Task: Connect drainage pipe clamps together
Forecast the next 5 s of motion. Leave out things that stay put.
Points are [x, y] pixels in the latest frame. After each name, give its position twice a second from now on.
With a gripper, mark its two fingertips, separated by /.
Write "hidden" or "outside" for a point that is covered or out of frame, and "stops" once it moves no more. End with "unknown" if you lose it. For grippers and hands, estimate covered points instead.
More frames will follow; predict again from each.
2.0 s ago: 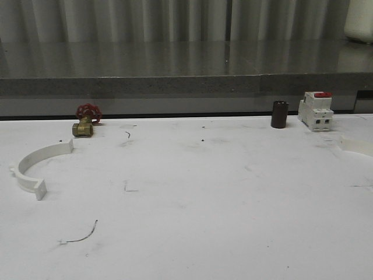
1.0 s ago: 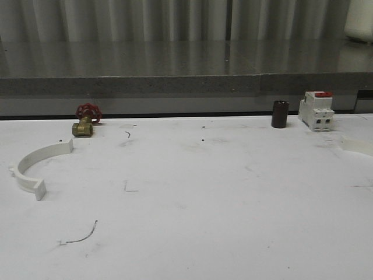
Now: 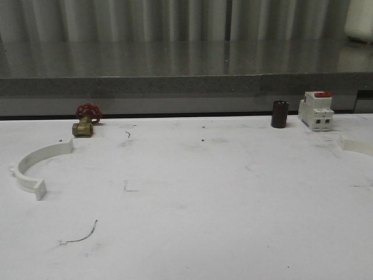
white half-ring pipe clamp: [40, 168] [40, 168] [40, 168] [40, 168] [40, 168] [40, 168] [51, 166] [78, 158] [169, 154] [183, 167] [184, 169]
robot's left gripper: outside outside outside outside/[9, 118] [12, 155]/[39, 157] [16, 169]/[42, 171] [27, 166]/[36, 167] [55, 154]/[63, 155] [155, 153]/[164, 153] [161, 165]/[170, 165] [157, 166]/[176, 167]

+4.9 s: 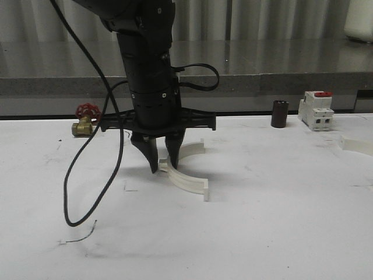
white half-ring pipe clamp: [360, 147] [360, 147] [360, 147] [360, 147] [360, 147] [360, 147] [360, 147] [360, 147] [360, 147] [363, 147] [350, 145]
robot's left gripper: [158, 166]/[173, 166] [151, 113]/[172, 115] [19, 5]/[38, 4] outside stops
robot's right gripper: outside outside outside outside outside outside outside outside outside outside [372, 145]/outside

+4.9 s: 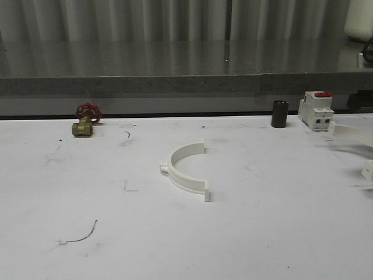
white half-ring pipe clamp: [363, 147] [292, 136] [246, 147] [236, 158] [233, 163] [230, 166] [230, 166] [230, 168] stops
robot's right gripper: outside [307, 136]/[321, 137] [252, 144]/[266, 146] [248, 157]/[262, 158] [244, 167]/[258, 168] [241, 166]/[254, 168] [240, 165]/[255, 167] [239, 165]/[256, 167] [246, 103]/[270, 105] [357, 33]/outside outside

